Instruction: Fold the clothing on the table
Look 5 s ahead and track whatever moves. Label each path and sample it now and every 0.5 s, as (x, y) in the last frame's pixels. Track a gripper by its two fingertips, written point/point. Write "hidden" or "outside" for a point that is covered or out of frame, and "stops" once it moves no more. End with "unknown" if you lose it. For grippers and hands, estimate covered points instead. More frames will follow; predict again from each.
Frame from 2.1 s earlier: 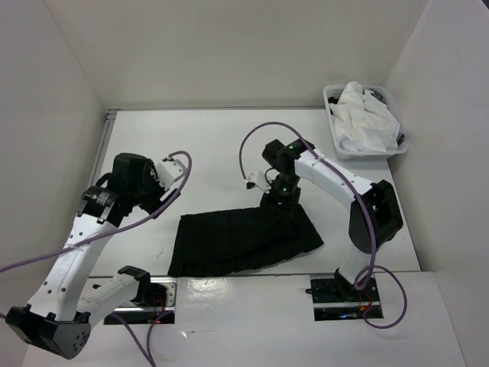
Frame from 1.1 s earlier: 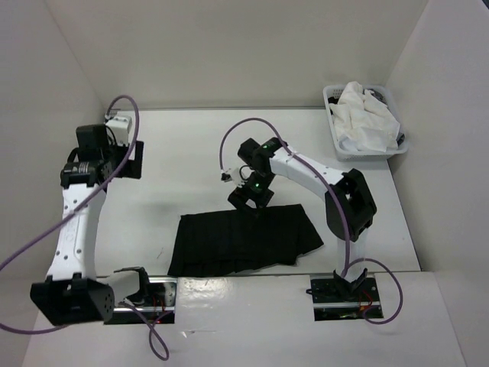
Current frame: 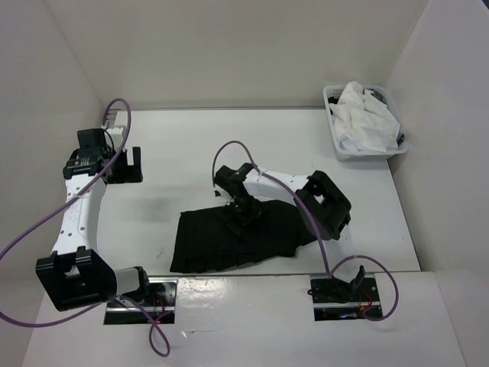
black pleated skirt: (241, 236) (238, 188) (234, 181) (235, 181) (235, 181) (235, 181) (233, 182) (231, 183) (230, 184) stops
robot's left gripper: (114, 177)/(141, 176) (118, 176)/(144, 176) (144, 177)/(165, 177) (162, 167)/(178, 169) (174, 159)/(186, 162) (186, 160)/(194, 164) (187, 170)/(187, 170) (178, 175)/(178, 175) (178, 179)/(178, 179) stops
robot's right gripper: (241, 239)/(258, 223) (242, 189)/(259, 175) (232, 184)/(245, 167) (251, 181)/(263, 163) (278, 184)/(293, 169) (283, 184)/(299, 169) (286, 184)/(303, 170) (291, 172)/(308, 165) (284, 171)/(299, 166) (280, 176)/(294, 171) (268, 180)/(278, 176)

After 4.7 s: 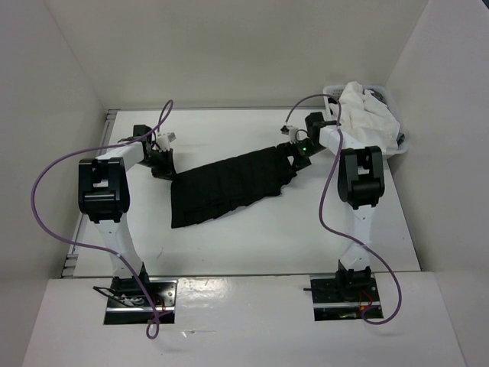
black pleated skirt: (228, 186) (227, 187) (226, 188) (230, 181) (226, 185) (222, 192) (220, 193) (218, 195) (216, 195) stops
robot's left gripper: (178, 180)/(178, 180) (179, 180)/(179, 180) (179, 180)/(179, 180) (181, 179)/(181, 179) (189, 178)/(189, 178) (190, 179)/(190, 179) (190, 178)/(190, 178) (190, 178)/(190, 178) (190, 178)/(190, 178) (182, 178)/(187, 177) (124, 162)/(145, 159)
robot's right gripper: (276, 177)/(289, 173) (270, 180)/(276, 177) (274, 182)/(275, 181) (277, 166)/(277, 166) (247, 167)/(247, 167) (224, 184)/(224, 184) (217, 190)/(217, 190) (206, 193)/(206, 192) (190, 208)/(196, 194) (191, 200)/(196, 183) (286, 168)/(301, 157)

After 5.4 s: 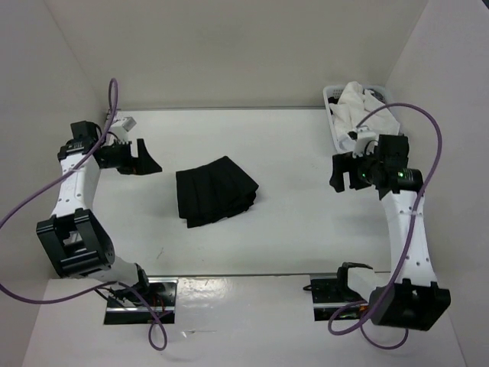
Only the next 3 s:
robot's left gripper: (147, 167)/(162, 169) (195, 177)/(198, 182) (201, 189)/(205, 187) (178, 133)/(188, 143) (120, 190)/(143, 187) (99, 188)/(125, 183) (100, 188)/(126, 183)
robot's right gripper: (330, 181)/(354, 175) (339, 183)/(364, 180) (343, 181)/(368, 179) (343, 181)/(368, 179) (355, 177)/(383, 179) stops

